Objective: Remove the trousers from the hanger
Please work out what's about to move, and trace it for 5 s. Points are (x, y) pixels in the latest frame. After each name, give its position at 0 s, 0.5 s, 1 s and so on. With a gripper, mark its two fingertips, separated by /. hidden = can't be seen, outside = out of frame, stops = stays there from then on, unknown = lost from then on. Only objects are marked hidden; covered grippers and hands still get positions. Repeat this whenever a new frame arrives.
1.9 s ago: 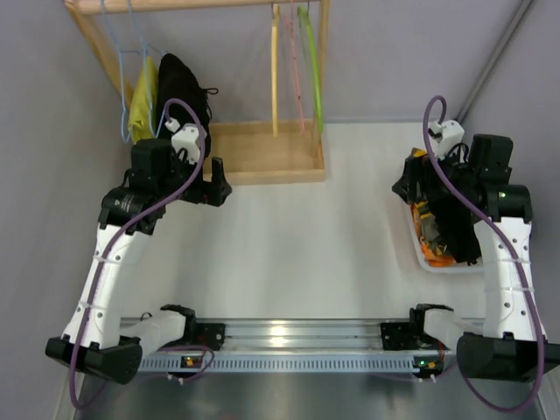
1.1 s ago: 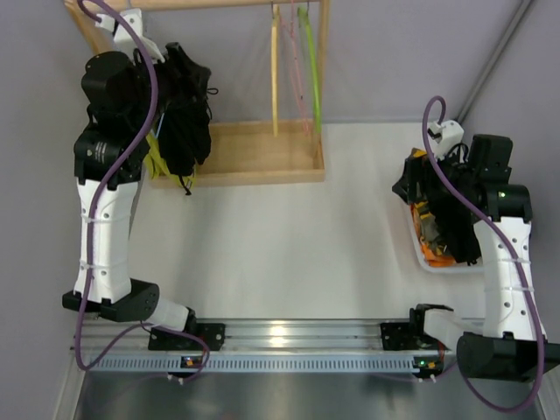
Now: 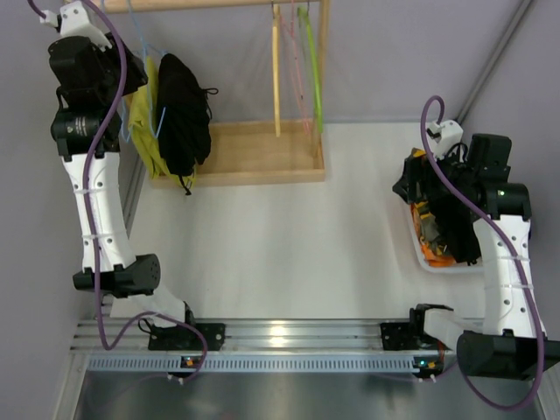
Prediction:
black trousers: (184, 116) (184, 116) (184, 115) (187, 113) (189, 110) (189, 89) (194, 111) (206, 142) (209, 161) (211, 168) (212, 170)
light blue wire hanger: (153, 74) (153, 74) (156, 73) (157, 72) (157, 70) (155, 57) (156, 80) (163, 114) (165, 136) (167, 143) (168, 146)
left gripper: (126, 44)/(147, 80) (139, 44)/(154, 70) (149, 47)/(158, 64) (153, 53)/(159, 66) (156, 53)/(162, 67) (151, 37)/(157, 56) (153, 61)/(154, 82) (161, 95)/(159, 112) (164, 117)/(160, 131) (166, 124)/(163, 137) (169, 126)/(166, 138)
right gripper: (393, 188)/(409, 158) (393, 189)/(409, 158) (393, 190)/(408, 159) (393, 191)/(408, 159) (393, 191)/(408, 159) (393, 191)/(408, 159) (392, 179)/(410, 152) (355, 167)/(382, 139) (264, 189)/(285, 157) (209, 202)/(235, 159) (195, 203)/(225, 155)

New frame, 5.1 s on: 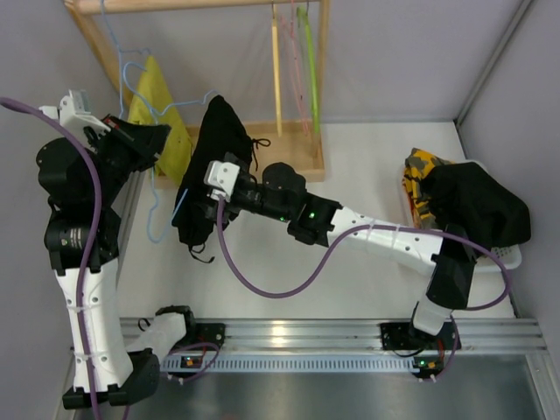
black trousers: (212, 171) (205, 166) (208, 169) (208, 185) (207, 171) (227, 154) (328, 132) (460, 117) (493, 178) (468, 189) (467, 188)
light blue wire hanger: (169, 146) (167, 146) (168, 149) (172, 164) (173, 177) (186, 191) (195, 197) (198, 199) (199, 199) (199, 199) (198, 193)
left gripper: (170, 127)/(166, 138) (170, 127)/(166, 138) (170, 129)/(166, 141) (170, 143)/(167, 155) (177, 161)/(173, 172) (181, 175)/(178, 185) (190, 181)/(185, 189) (193, 183)/(189, 191) (195, 183)/(191, 191) (196, 182)/(192, 190) (195, 177)/(191, 186)
right gripper: (193, 202)/(224, 154) (199, 188)/(213, 164) (201, 180)/(208, 169) (212, 167)/(215, 158) (210, 142)/(214, 135) (246, 106)/(249, 97) (363, 88)/(367, 77) (518, 88)/(531, 80) (527, 166)/(537, 159) (477, 177)/(486, 173) (467, 172)/(473, 160)

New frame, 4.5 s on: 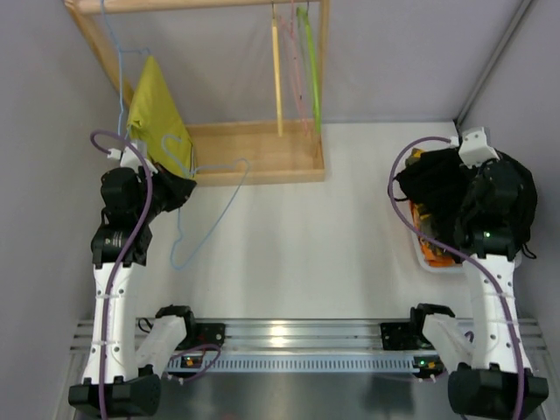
light blue wire hanger: (200, 199) (198, 193) (197, 188) (198, 171) (207, 131) (221, 82) (231, 64) (243, 60) (250, 66) (252, 66) (247, 65)
left gripper: (196, 182)/(192, 190) (194, 176)/(190, 186) (193, 171)/(189, 181) (195, 154)/(192, 164) (204, 113)/(203, 121) (221, 60)/(226, 65) (231, 42)/(238, 44) (241, 37)/(248, 39) (240, 41)/(255, 44) (201, 39)/(257, 48) (162, 69)/(215, 75)
right gripper: (473, 178)/(483, 173) (466, 171)/(472, 159) (459, 165)/(461, 145) (459, 171)/(460, 137) (455, 172)/(463, 134) (454, 173)/(463, 135) (453, 176)/(463, 136) (452, 179)/(462, 140) (452, 181)/(461, 143) (451, 184)/(460, 146) (444, 192)/(452, 158)

